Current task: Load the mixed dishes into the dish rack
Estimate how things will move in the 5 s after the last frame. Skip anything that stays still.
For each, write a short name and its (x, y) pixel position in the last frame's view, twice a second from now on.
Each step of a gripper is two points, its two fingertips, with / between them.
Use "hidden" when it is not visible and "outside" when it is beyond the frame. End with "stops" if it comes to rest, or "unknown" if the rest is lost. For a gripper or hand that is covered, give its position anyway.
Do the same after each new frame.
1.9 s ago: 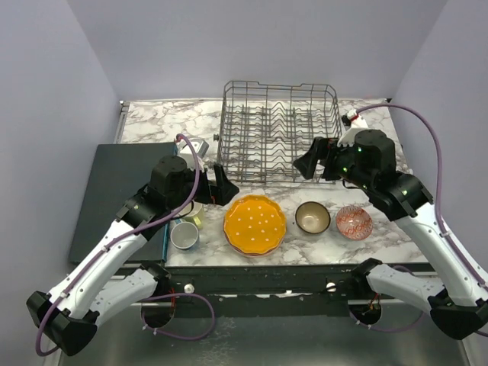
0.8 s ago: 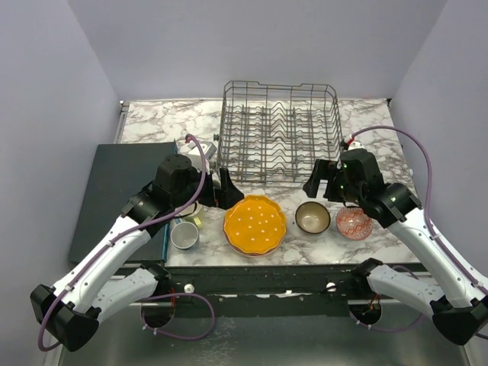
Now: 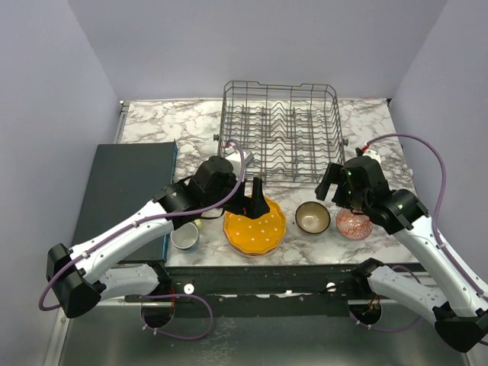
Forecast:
dark bowl with beige interior: (313, 218) (313, 218) (313, 218) (313, 218) (313, 218) (313, 218) (312, 218) (312, 217) (314, 208) (297, 195) (278, 184)
robot's left gripper: (247, 200)/(269, 208) (264, 204)/(287, 211) (278, 210)/(300, 216) (288, 210)/(306, 215) (292, 204)/(306, 208) (290, 207)/(300, 210) (293, 212)/(298, 214) (296, 214)/(297, 214) (298, 205)/(300, 206) (277, 189)/(279, 189) (266, 185)/(267, 184)
robot's right gripper: (318, 189)/(345, 197) (329, 189)/(356, 199) (335, 192)/(362, 202) (337, 192)/(363, 202) (337, 193)/(364, 204) (337, 194)/(363, 204) (335, 194)/(362, 205) (335, 193)/(362, 203) (340, 193)/(367, 203) (325, 191)/(349, 199) (298, 188)/(318, 192)

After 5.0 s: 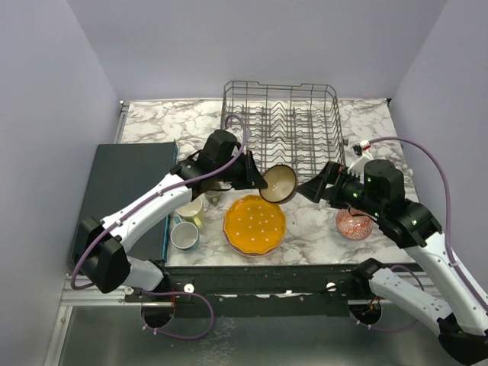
dark bowl with beige interior: (278, 184) (274, 179) (272, 178) (273, 176) (273, 176) (273, 175) (272, 175) (272, 176) (273, 175) (279, 169) (286, 159)
robot's left gripper: (266, 184)/(267, 184) (262, 181)/(263, 180) (261, 180)/(262, 180) (262, 179)/(263, 178) (262, 178)/(263, 178) (262, 179)/(263, 178) (261, 179)/(263, 179) (261, 180)/(262, 179) (261, 180)/(263, 178) (257, 182)/(265, 178) (244, 178)/(254, 175)
robot's right gripper: (298, 188)/(317, 192) (284, 182)/(299, 188) (281, 178)/(293, 185) (279, 174)/(290, 181) (280, 174)/(288, 180) (281, 174)/(288, 181) (281, 175)/(287, 181) (281, 175)/(287, 181) (282, 175)/(288, 180) (285, 173)/(295, 179) (286, 157)/(300, 162)

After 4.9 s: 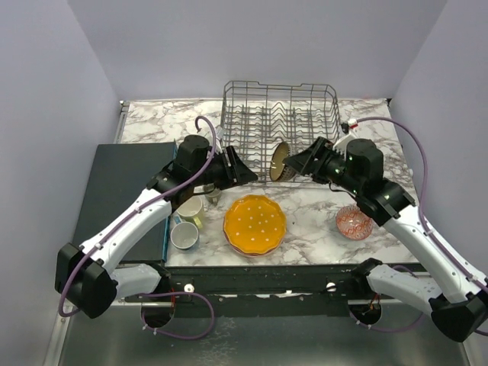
dark bowl with beige interior: (284, 162) (294, 149) (302, 135) (309, 129) (314, 126) (318, 125) stops
robot's left gripper: (247, 179)/(256, 176) (231, 181)/(243, 180) (216, 189)/(229, 190) (209, 199)/(222, 201) (210, 200)/(222, 201) (209, 199)/(221, 201) stops
robot's right gripper: (286, 160)/(299, 166) (287, 144)/(305, 146) (290, 126)/(310, 125) (295, 124)/(313, 119) (307, 127)/(323, 121) (307, 126)/(321, 119) (309, 127)/(322, 120) (308, 127)/(321, 119) (309, 126)/(322, 119) (306, 128)/(324, 118) (304, 129)/(323, 120)

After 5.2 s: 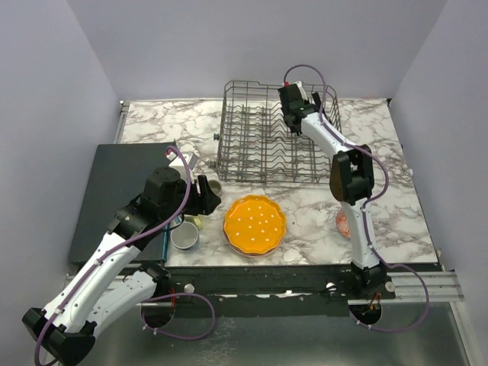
robot's left gripper: (205, 197)/(220, 199) (202, 197)/(222, 199) (202, 194)/(227, 196) (215, 194)/(239, 195) (250, 200)/(274, 206) (284, 204)/(309, 211) (307, 208)/(331, 214) (318, 215)/(341, 220) (327, 217)/(343, 219) (333, 219)/(338, 220) (334, 220)/(334, 220)
robot's right gripper: (303, 126)/(324, 118) (304, 129)/(329, 124) (314, 133)/(341, 132) (318, 144)/(346, 146) (325, 149)/(352, 153) (340, 154)/(366, 158) (345, 161)/(370, 164) (346, 164)/(371, 166) stops

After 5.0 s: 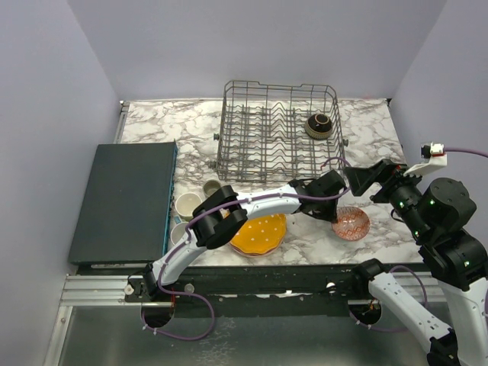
red and blue patterned bowl: (351, 223) (340, 222) (322, 201) (296, 182) (276, 174) (263, 170) (261, 168) (261, 168) (261, 168) (259, 169) (255, 170)
robot's left gripper: (334, 220)/(334, 220) (324, 217)/(324, 217) (310, 197)/(311, 197) (282, 181)/(283, 181) (262, 176)/(262, 176) (251, 172)/(251, 172) (250, 171)/(250, 171) (250, 171)/(250, 171) (250, 172)/(250, 172) (249, 173)/(250, 172) (245, 174)/(245, 174)
robot's right gripper: (346, 167)/(372, 169) (343, 168)/(368, 169) (330, 168)/(352, 170) (312, 169)/(332, 172) (295, 174)/(310, 179) (288, 176)/(295, 182) (285, 170)/(287, 176) (280, 170)/(282, 176) (275, 172)/(277, 177) (273, 171)/(274, 176) (265, 169)/(268, 175)

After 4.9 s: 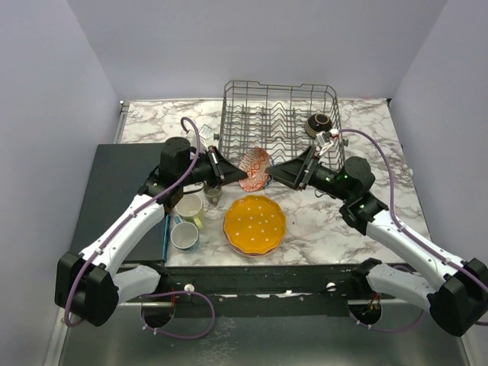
red and blue patterned bowl: (255, 169) (254, 171) (254, 170) (257, 166) (269, 158) (287, 148) (301, 149) (308, 152) (314, 155) (319, 157) (320, 157)
robot's left gripper: (246, 174)/(246, 174) (243, 175)/(244, 175) (243, 175)/(243, 175) (236, 176)/(245, 172) (230, 173)/(242, 169) (223, 177)/(237, 175) (218, 188)/(234, 187) (216, 195)/(232, 196) (211, 193)/(228, 194) stops
robot's right gripper: (266, 170)/(269, 175) (262, 171)/(266, 176) (262, 172)/(266, 176) (264, 168)/(270, 171) (271, 159)/(283, 162) (281, 148)/(299, 149) (293, 146)/(313, 144) (295, 147)/(315, 141) (303, 149)/(320, 142) (310, 152)/(326, 146) (309, 152)/(325, 146)

